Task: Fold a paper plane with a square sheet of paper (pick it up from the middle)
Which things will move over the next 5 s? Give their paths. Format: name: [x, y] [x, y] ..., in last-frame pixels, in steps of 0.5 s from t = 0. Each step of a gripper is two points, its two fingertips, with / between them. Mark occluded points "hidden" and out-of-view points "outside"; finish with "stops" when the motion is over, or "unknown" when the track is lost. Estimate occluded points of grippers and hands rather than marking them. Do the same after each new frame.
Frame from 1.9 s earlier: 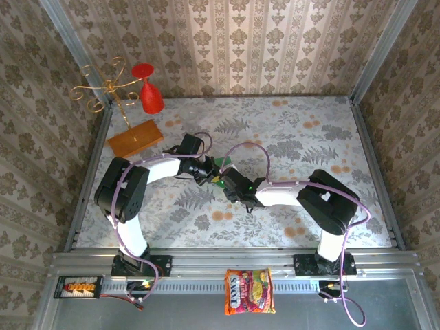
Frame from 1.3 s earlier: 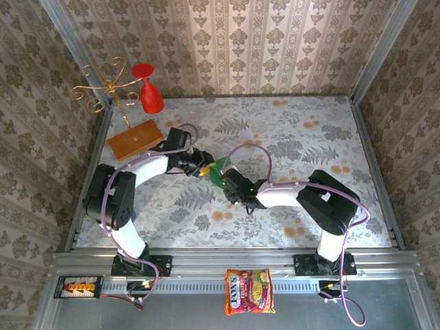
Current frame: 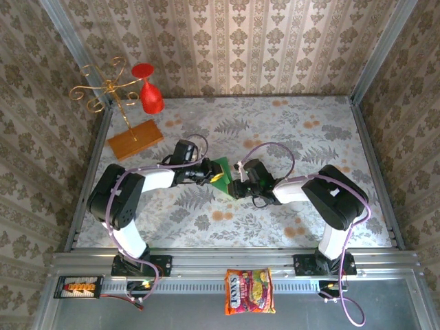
robot's left gripper: [222, 174]/[224, 172] [226, 173]/[227, 172] [226, 174]/[227, 173] [228, 171]/[229, 170] [229, 172]/[230, 171] [225, 169]/[226, 167] [227, 180]/[229, 179] stops
robot's right gripper: [229, 187]/[232, 187] [229, 189]/[234, 188] [233, 192]/[238, 192] [234, 193]/[239, 192] [235, 193]/[238, 193] [235, 193]/[237, 192] stops

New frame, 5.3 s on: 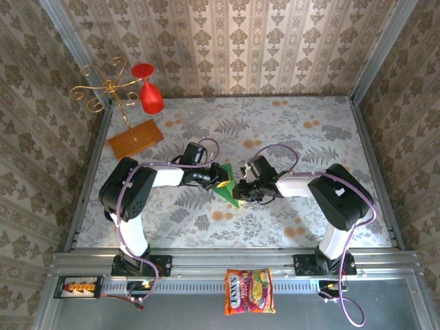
robot's right gripper: [234, 196]/[236, 196] [235, 196]/[237, 196] [236, 196]/[237, 197] [237, 196]/[238, 197] [236, 195]/[239, 196] [238, 194]/[242, 196] [241, 196]/[245, 198] [239, 201]/[243, 202] stops

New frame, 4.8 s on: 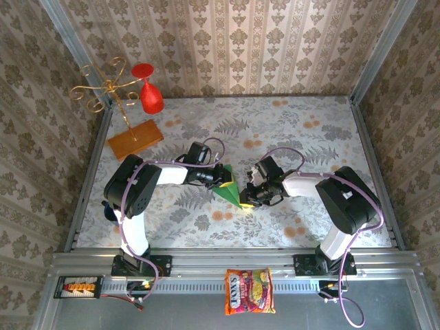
robot's right gripper: [240, 202]/[242, 203] [240, 203]/[242, 204] [240, 203]/[242, 204] [240, 203]/[242, 203] [239, 193]/[247, 195] [235, 191]/[243, 193] [236, 192]/[241, 193] [236, 191]/[241, 192] [230, 191]/[233, 191] [230, 196]/[233, 196] [231, 196]/[234, 196]

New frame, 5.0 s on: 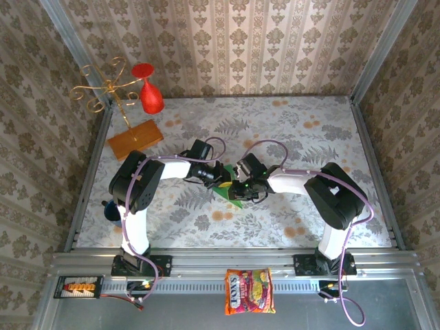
robot's left gripper: [230, 183]/[231, 182] [230, 183]/[231, 182] [230, 183]/[231, 182] [230, 183]/[231, 182] [230, 183]/[231, 182] [230, 183]/[231, 182] [229, 175]/[230, 175] [231, 184]/[231, 184] [229, 187]/[229, 187] [225, 184]/[226, 184] [213, 173]/[214, 173]
robot's right gripper: [231, 196]/[234, 196] [231, 197]/[234, 197] [237, 203]/[239, 203] [245, 211]/[247, 211] [235, 191]/[235, 191] stops

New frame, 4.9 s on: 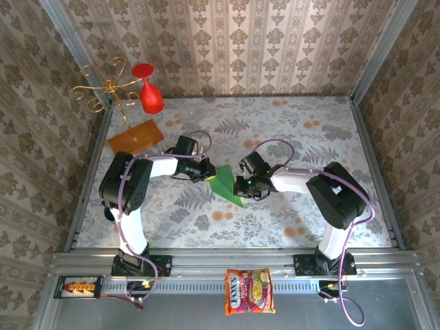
green folded paper: [225, 184] [225, 184] [225, 184] [225, 184] [225, 184] [225, 174] [226, 164] [225, 155] [222, 150] [224, 152] [225, 155]
robot's left gripper: [215, 175]/[216, 174] [210, 170]/[211, 169] [202, 161]/[209, 158] [202, 175]/[215, 169] [202, 176]/[219, 169] [201, 176]/[218, 169] [203, 172]/[219, 165] [219, 158]/[228, 153] [227, 151]/[230, 147] [228, 152]/[230, 150] [230, 156]/[233, 152]
robot's right gripper: [237, 193]/[238, 193] [237, 193]/[238, 193] [234, 189]/[238, 190] [237, 176]/[244, 178] [230, 177]/[235, 178] [229, 178]/[232, 178] [229, 170]/[230, 170] [230, 143]/[231, 144] [230, 140]/[231, 141] stops

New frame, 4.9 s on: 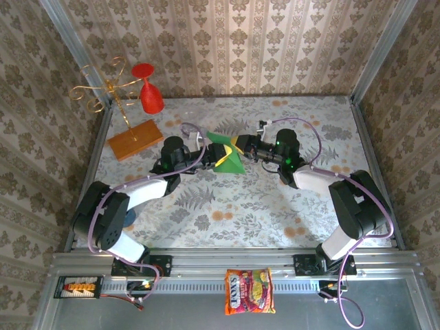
green folded paper: [224, 154] [230, 157] [228, 155] [220, 152] [197, 146] [193, 147] [202, 154] [206, 162] hidden [211, 168] [210, 168]
robot's left gripper: [229, 154]/[231, 150] [234, 157]/[236, 154] [232, 154]/[233, 153] [223, 161]/[224, 160] [199, 155]/[201, 156] [189, 162]/[191, 163] [200, 168]/[201, 170] [204, 170]/[206, 174] [219, 175]/[227, 181] [207, 175]/[218, 176] [190, 169]/[203, 166]
robot's right gripper: [232, 139]/[233, 140] [232, 138]/[233, 140] [235, 137]/[236, 140] [250, 138]/[255, 143] [262, 141]/[270, 146] [270, 146]/[278, 152] [272, 148]/[280, 154] [272, 147]/[279, 153] [271, 149]/[279, 155] stops

